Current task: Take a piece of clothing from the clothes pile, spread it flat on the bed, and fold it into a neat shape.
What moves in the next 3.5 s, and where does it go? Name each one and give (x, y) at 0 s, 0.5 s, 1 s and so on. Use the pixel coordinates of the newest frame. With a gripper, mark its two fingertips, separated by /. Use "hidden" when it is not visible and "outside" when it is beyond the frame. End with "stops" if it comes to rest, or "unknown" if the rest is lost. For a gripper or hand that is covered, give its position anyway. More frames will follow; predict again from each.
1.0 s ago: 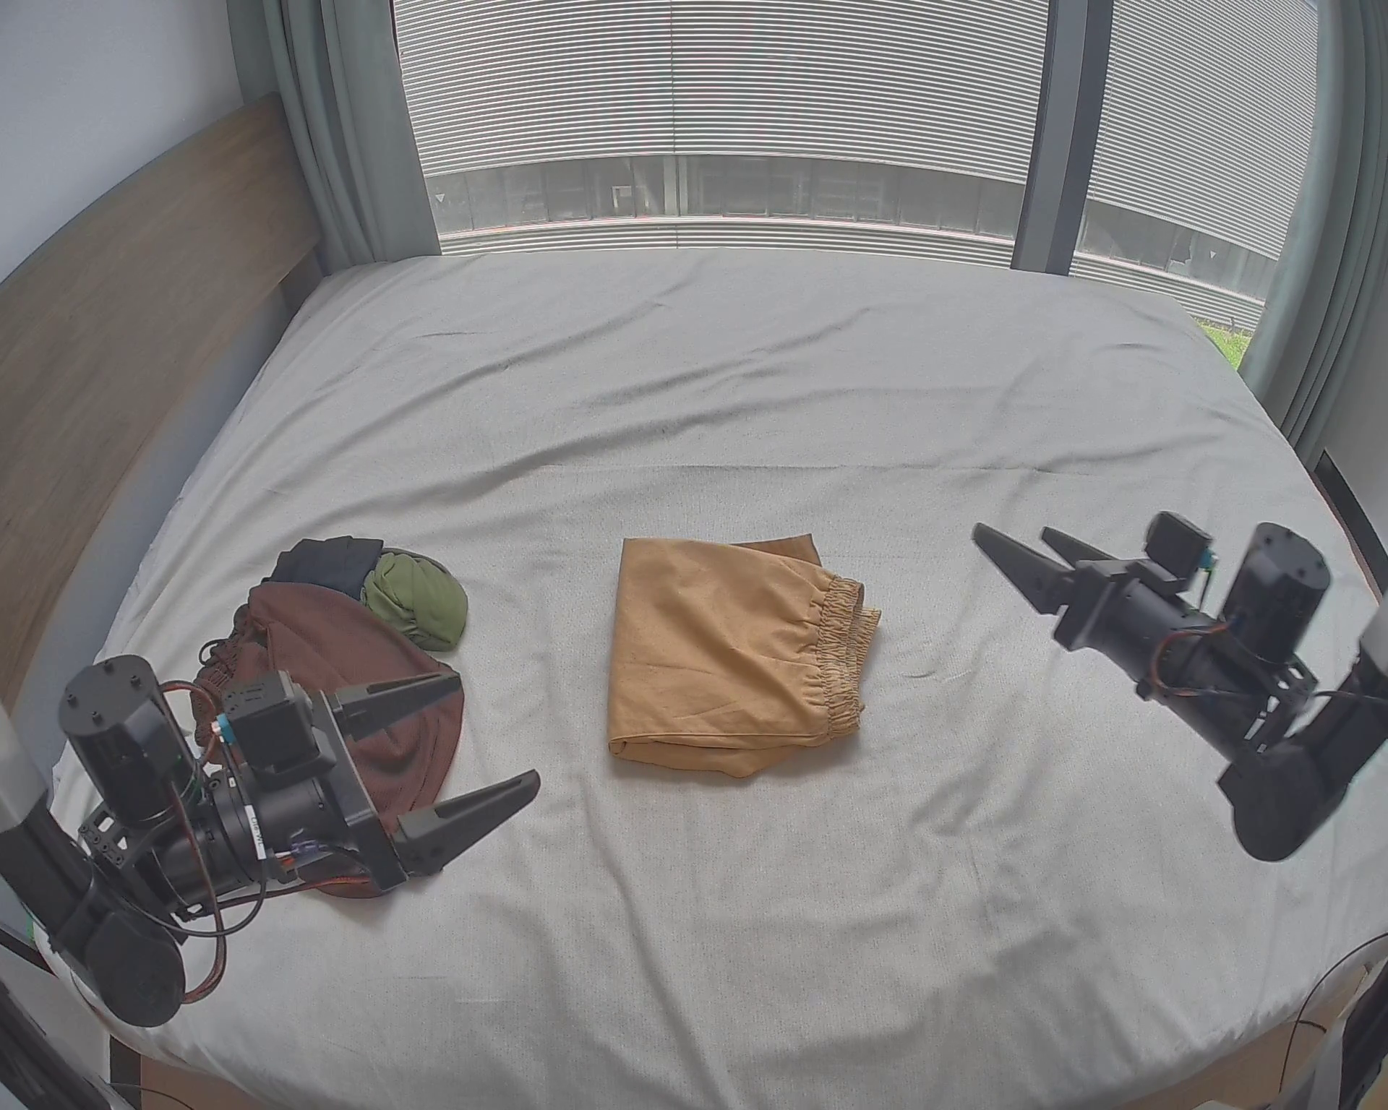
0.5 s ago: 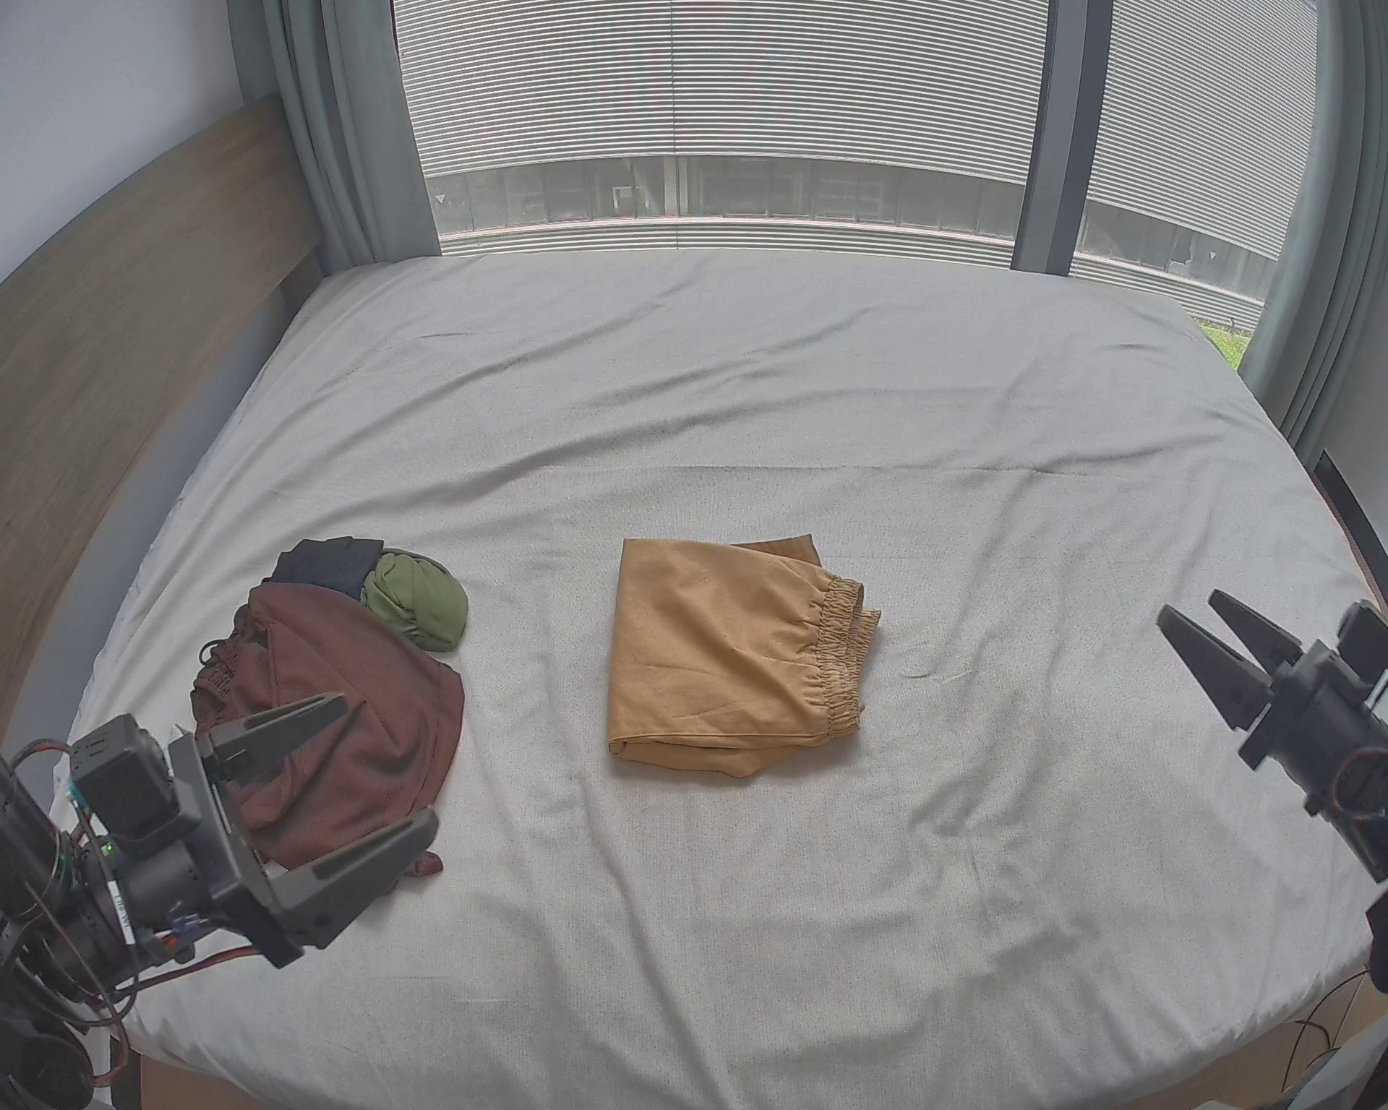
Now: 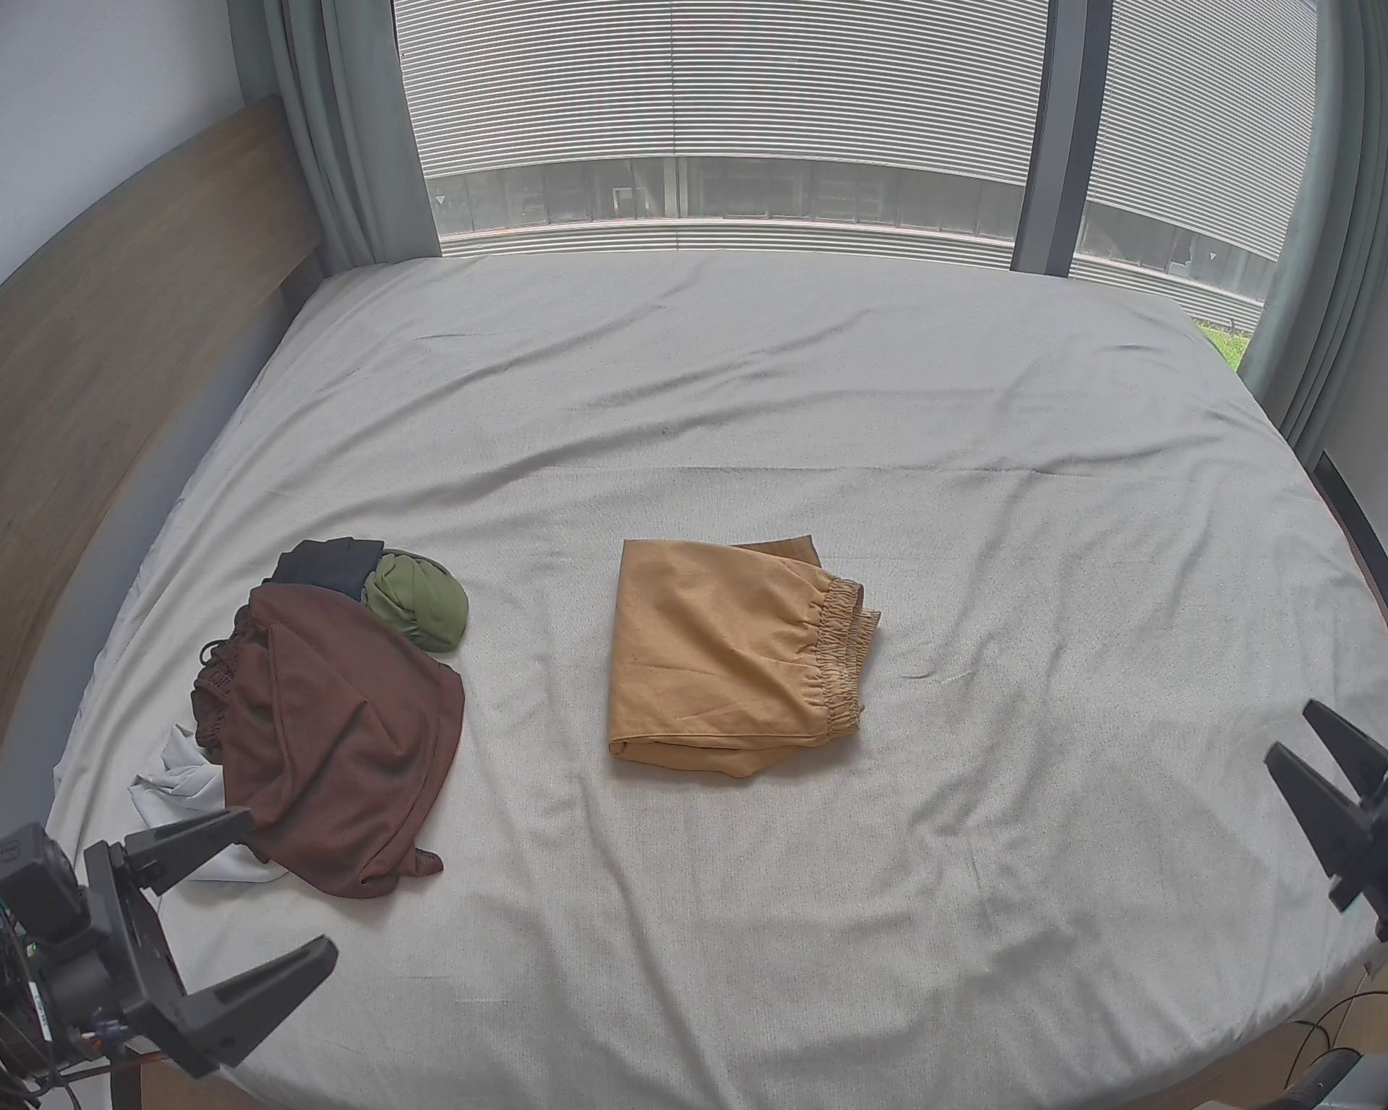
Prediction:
robot's left gripper: (244, 816)/(320, 945) (185, 904)/(261, 1049) (150, 956)/(242, 1077) (79, 926)/(171, 995) (60, 928)/(159, 983) stops
robot's right gripper: (1282, 745)/(1316, 704) (1316, 912)/(1353, 844) (1347, 888)/outside (1337, 898)/outside (1337, 898)/outside (1340, 894)/outside (1337, 897)/outside (1303, 932)/(1375, 883)

